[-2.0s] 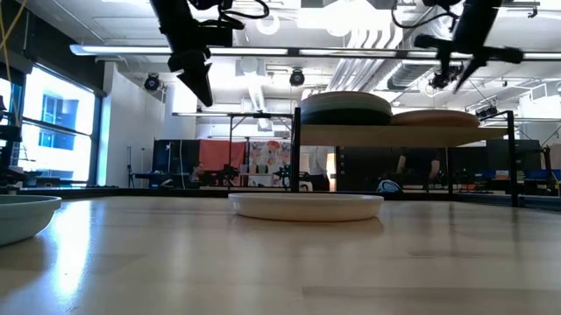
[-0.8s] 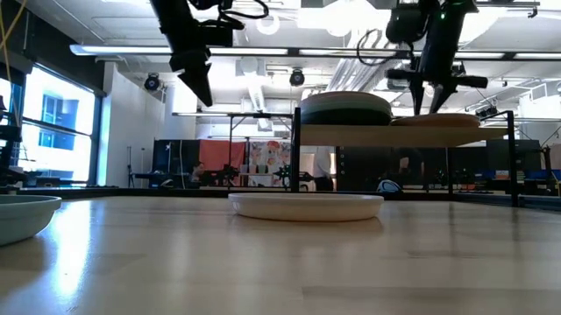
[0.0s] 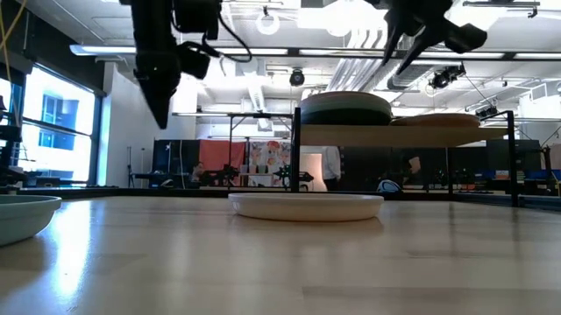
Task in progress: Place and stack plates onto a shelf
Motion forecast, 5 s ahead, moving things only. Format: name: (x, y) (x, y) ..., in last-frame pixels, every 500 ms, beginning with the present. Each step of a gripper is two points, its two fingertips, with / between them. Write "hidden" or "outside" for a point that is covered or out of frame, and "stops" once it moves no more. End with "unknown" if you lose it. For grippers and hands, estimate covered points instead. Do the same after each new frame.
white plate: (306, 207) (306, 207) (306, 207) (311, 199) (319, 186) (326, 137) (332, 63) (361, 29) (423, 54) (446, 75) (442, 92)
robot's left gripper: (165, 128)/(165, 127) (120, 153)/(117, 152) (106, 154)/(100, 153) (114, 154)/(108, 152) (122, 153)/(116, 152) (135, 153)/(128, 151) (157, 153)/(154, 152) (171, 153)/(170, 152) (174, 155)/(174, 154) (191, 152)/(193, 150) (194, 151)/(197, 149)
robot's right gripper: (385, 67)/(395, 73) (368, 130)/(382, 135) (378, 191)/(393, 193) (378, 214)/(389, 215) (380, 195)/(380, 195) (387, 100)/(387, 100) (379, 36)/(379, 36) (394, 8)/(394, 8) (465, 41)/(465, 41) (498, 76)/(498, 76) (483, 97)/(483, 97)

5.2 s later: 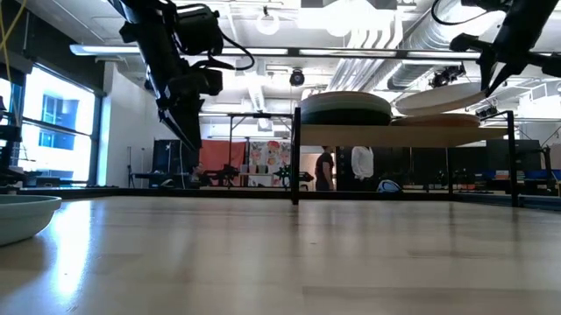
white plate: (441, 99) (434, 105) (434, 110) (436, 114) stops
robot's left gripper: (196, 150)/(199, 148) (200, 148)/(203, 147) (199, 149)/(202, 148) (198, 149)/(201, 148) (174, 156)/(176, 154) (171, 156)/(173, 154) (165, 156)/(166, 154) (135, 154)/(132, 151) (78, 146)/(61, 140) (75, 134)/(51, 127) (60, 180)/(31, 178)
robot's right gripper: (482, 97)/(482, 97) (470, 104)/(470, 104) (468, 104)/(472, 105) (461, 100)/(473, 105) (446, 89)/(457, 94) (435, 107)/(446, 112) (419, 91)/(428, 97) (384, 49)/(391, 59) (366, 34)/(374, 48) (355, 28)/(363, 44) (359, 21)/(368, 39)

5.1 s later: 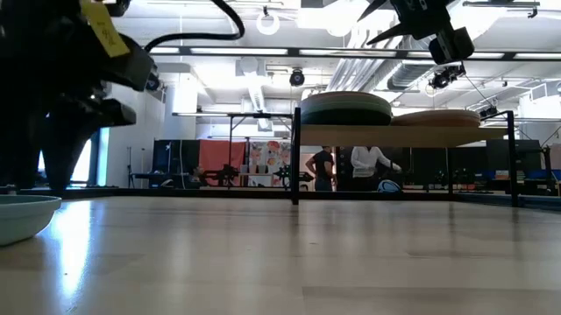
pale green plate: (10, 219) (26, 200) (42, 180) (73, 158) (128, 132) (179, 108) (209, 95) (240, 76) (255, 63) (248, 43) (274, 50)
robot's left gripper: (57, 191)/(27, 191) (30, 228)/outside (19, 223)/(17, 224) (145, 124)/(145, 124) (163, 99)/(163, 99) (180, 105)/(180, 105) (198, 101)/(198, 101) (226, 87)/(226, 87) (239, 80)/(239, 80) (240, 80)/(241, 78) (248, 71)/(250, 65)
robot's right gripper: (359, 21)/(368, 38) (360, 21)/(368, 38) (362, 17)/(370, 35) outside outside outside (289, 27)/(302, 37) (299, 38)/(313, 47) (304, 41)/(315, 48) (316, 49)/(317, 50) (336, 59)/(337, 59)

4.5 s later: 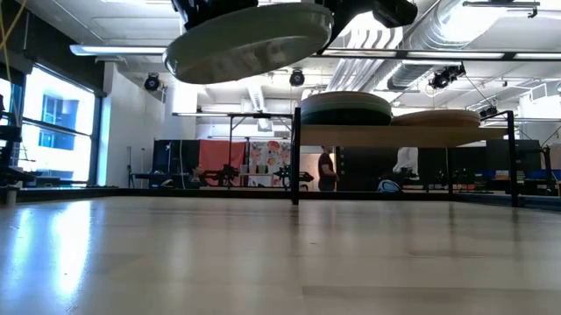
pale green plate: (248, 43) (274, 50) (344, 51) (376, 26) (423, 51) (432, 81) (431, 106) (430, 110) (433, 108) (433, 110) (434, 113)
robot's left gripper: (240, 80)/(241, 78) (248, 71)/(250, 65) (243, 42)/(243, 36) (236, 62)/(236, 58) (230, 75)/(231, 73) stops
robot's right gripper: (316, 49)/(317, 50) (336, 59)/(337, 59) (388, 54)/(388, 54) (408, 28)/(408, 28) (461, 49)/(461, 49) (484, 80)/(484, 80) (468, 106)/(468, 106) (462, 107)/(467, 109) (456, 102)/(468, 107) (463, 93)/(474, 99) (411, 58)/(418, 66)

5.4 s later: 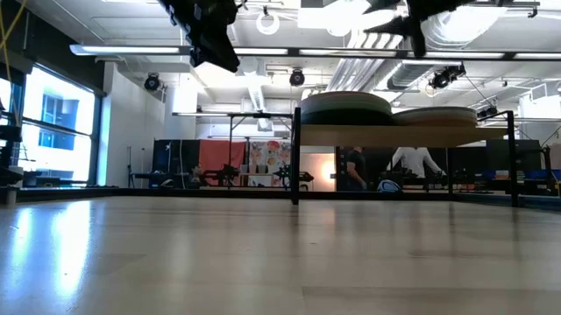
robot's left gripper: (236, 71)/(238, 66) (236, 37)/(235, 30) (172, 8)/outside (133, 14)/(127, 5) (132, 58)/(126, 51) (134, 81)/(128, 75) (136, 84)/(131, 78) stops
robot's right gripper: (362, 19)/(365, 31) outside outside outside outside outside outside (457, 5)/(449, 19) (440, 50)/(434, 62) (441, 78)/(434, 88) (441, 79)/(434, 90)

